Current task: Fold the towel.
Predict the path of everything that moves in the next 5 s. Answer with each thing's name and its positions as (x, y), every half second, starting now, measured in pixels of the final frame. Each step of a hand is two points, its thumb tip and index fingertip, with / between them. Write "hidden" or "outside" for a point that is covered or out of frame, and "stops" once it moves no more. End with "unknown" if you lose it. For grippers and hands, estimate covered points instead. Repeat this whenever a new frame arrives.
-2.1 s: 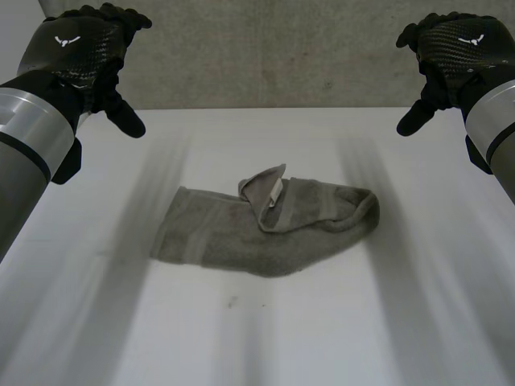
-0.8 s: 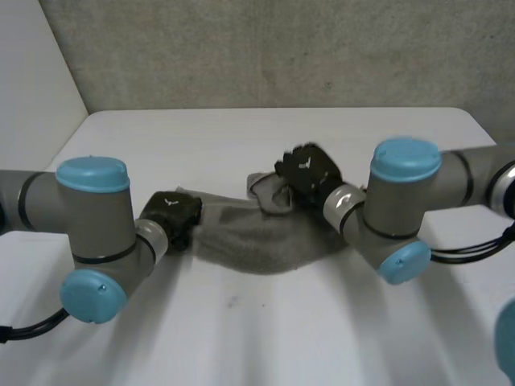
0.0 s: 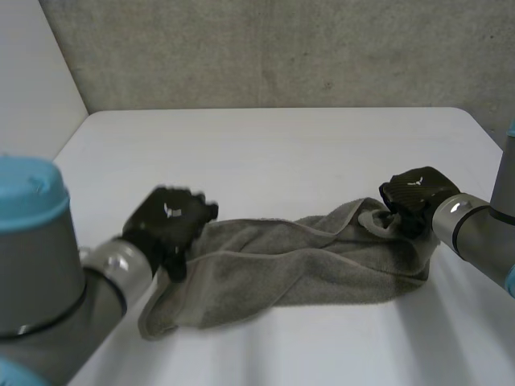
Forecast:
grey towel: (285, 265) (284, 265) (283, 255) (279, 12) (306, 214) (306, 234) (301, 240) (301, 240) (294, 235) (248, 203) (227, 187)
left robot hand: (179, 277)/(215, 216) (197, 257)/(219, 214) (194, 260)/(212, 231) (150, 75)/(156, 42) (172, 218)/(185, 185) (184, 248)/(199, 221) (178, 256)/(195, 226) (170, 261)/(187, 227) (167, 244)/(184, 210) (147, 163)/(162, 135) (117, 107)/(132, 85)
right robot hand: (406, 231)/(389, 207) (406, 229)/(389, 205) (408, 216)/(393, 193) (436, 33)/(429, 9) (401, 153)/(390, 127) (410, 172)/(398, 146) (427, 205)/(418, 156) (428, 245)/(413, 196) (420, 254)/(404, 204) (364, 266)/(341, 209) (384, 202)/(370, 166)

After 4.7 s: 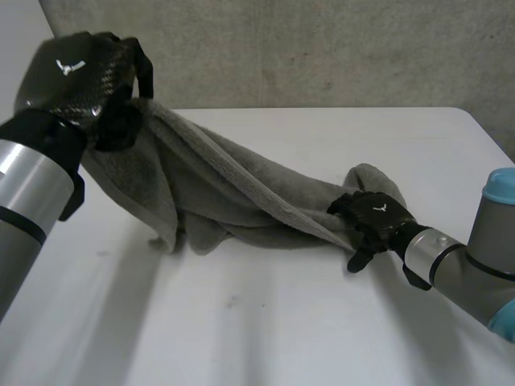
grey towel: (221, 189) (231, 187) (313, 256) (291, 196) (274, 152) (277, 168) (281, 184) (283, 196) stops
left robot hand: (133, 121)/(147, 98) (109, 98)/(123, 77) (154, 236)/(165, 218) (142, 187)/(152, 168) (132, 151)/(143, 131) (139, 167)/(150, 145) (145, 183)/(158, 159) (150, 196)/(163, 171) (150, 201)/(163, 175) (150, 205)/(163, 180) (150, 209)/(164, 184)
right robot hand: (352, 268)/(331, 211) (402, 165)/(393, 140) (436, 229)/(411, 209) (406, 197)/(385, 177) (382, 177)/(365, 155) (386, 204)/(369, 177) (390, 231)/(374, 198) (393, 252)/(378, 216) (395, 248)/(381, 217) (397, 244)/(384, 218) (399, 240)/(387, 217)

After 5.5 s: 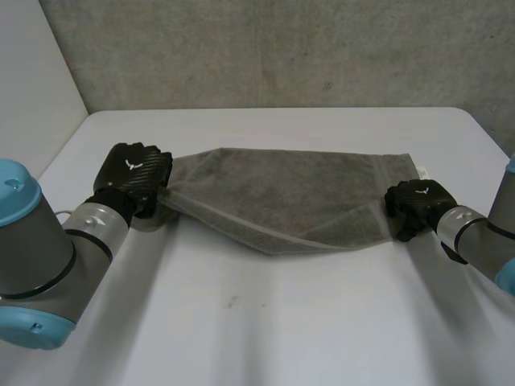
grey towel: (285, 198) (285, 196) (285, 196) (285, 198) (285, 198) (284, 196) (289, 212) (306, 234) (305, 224) (281, 213) (277, 208)
left robot hand: (150, 211)/(164, 187) (151, 213)/(165, 189) (151, 215)/(165, 191) (152, 218)/(166, 193) (152, 219)/(167, 194) (153, 221)/(167, 196) (144, 239)/(160, 215) (137, 237)/(154, 215) (144, 200)/(160, 177) (140, 215)/(154, 191) (146, 196)/(160, 173)
right robot hand: (402, 237)/(390, 214) (405, 221)/(391, 202) (416, 217)/(403, 194) (424, 230)/(412, 196) (411, 227)/(400, 199) (410, 202)/(401, 182) (440, 215)/(426, 196) (470, 240)/(448, 217) (436, 211)/(417, 188) (410, 233)/(393, 211) (385, 253)/(366, 220)

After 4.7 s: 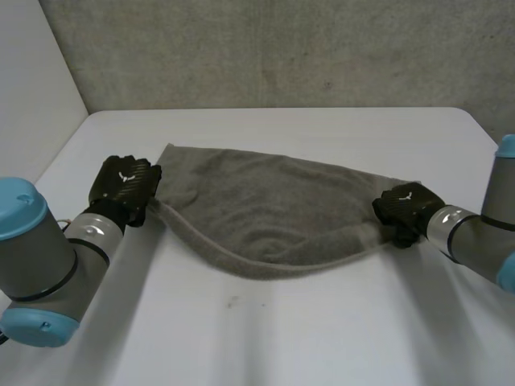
grey towel: (272, 209) (281, 208) (264, 200) (267, 207) (276, 220) (285, 232) (283, 225) (280, 213) (276, 202) stops
left robot hand: (139, 220)/(152, 196) (151, 179)/(166, 157) (146, 137)/(160, 116) (144, 153)/(158, 134) (144, 184)/(157, 166) (143, 214)/(157, 198) (139, 222)/(153, 203) (135, 223)/(148, 202) (130, 225)/(143, 201) (129, 231)/(143, 207) (129, 233)/(142, 210)
right robot hand: (399, 242)/(383, 220) (376, 261)/(355, 220) (289, 261)/(277, 211) (307, 250)/(294, 208) (355, 238)/(338, 206) (404, 226)/(383, 204) (411, 228)/(392, 206) (408, 233)/(392, 210) (405, 239)/(393, 213) (411, 239)/(378, 205) (395, 239)/(364, 210)

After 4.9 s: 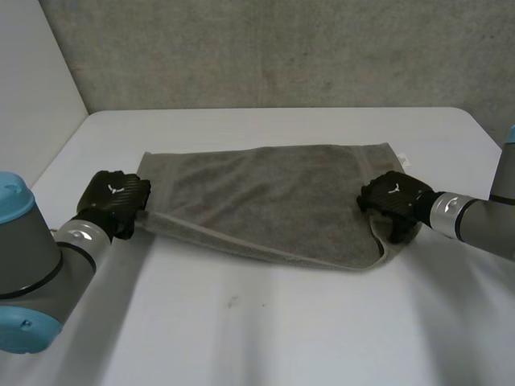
grey towel: (277, 203) (277, 203) (278, 200) (280, 203) (283, 210) (286, 216) (286, 217) (288, 218) (314, 222) (325, 227) (292, 229)
left robot hand: (129, 233)/(142, 210) (129, 233)/(142, 210) (129, 241)/(144, 217) (136, 232)/(152, 201) (147, 212)/(166, 170) (158, 193)/(179, 138) (150, 216)/(175, 149) (143, 236)/(170, 161) (141, 233)/(168, 156) (145, 221)/(171, 142) (184, 214)/(213, 136)
right robot hand: (395, 239)/(363, 209) (395, 240)/(370, 216) (422, 226)/(401, 204) (430, 212)/(410, 185) (424, 198)/(405, 160) (419, 184)/(401, 135) (432, 221)/(412, 176) (450, 243)/(433, 210) (472, 213)/(457, 189) (384, 175)/(365, 142) (275, 233)/(252, 203)

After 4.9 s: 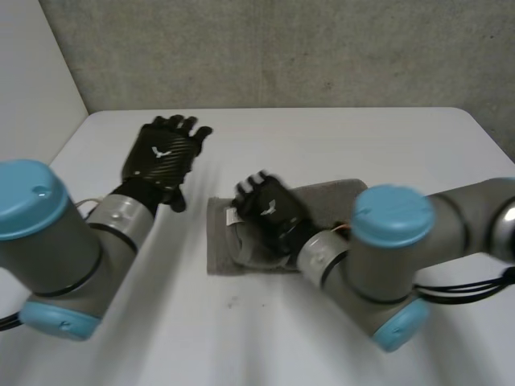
grey towel: (291, 229) (297, 230) (288, 226) (272, 229) (269, 236) (267, 236) (266, 236) (266, 236) (265, 235) (469, 232) hidden
left robot hand: (179, 208)/(209, 129) (203, 238)/(230, 164) (196, 249)/(216, 177) (205, 228)/(221, 152) (238, 226)/(253, 148) (227, 257)/(237, 185) (156, 176)/(154, 80) (119, 123)/(118, 7) (139, 136)/(146, 23) (134, 156)/(150, 51) (139, 154)/(153, 48)
right robot hand: (261, 236)/(238, 206) (330, 224)/(307, 192) (332, 224)/(307, 191) (302, 224)/(278, 173) (323, 220)/(304, 151) (312, 237)/(291, 178) (379, 153)/(368, 76) (418, 102)/(415, 7) (399, 121)/(392, 30) (395, 146)/(383, 64) (395, 147)/(384, 65)
human hand: outside outside outside outside outside outside outside (328, 182)/(312, 177) (291, 189)/(287, 183) outside outside

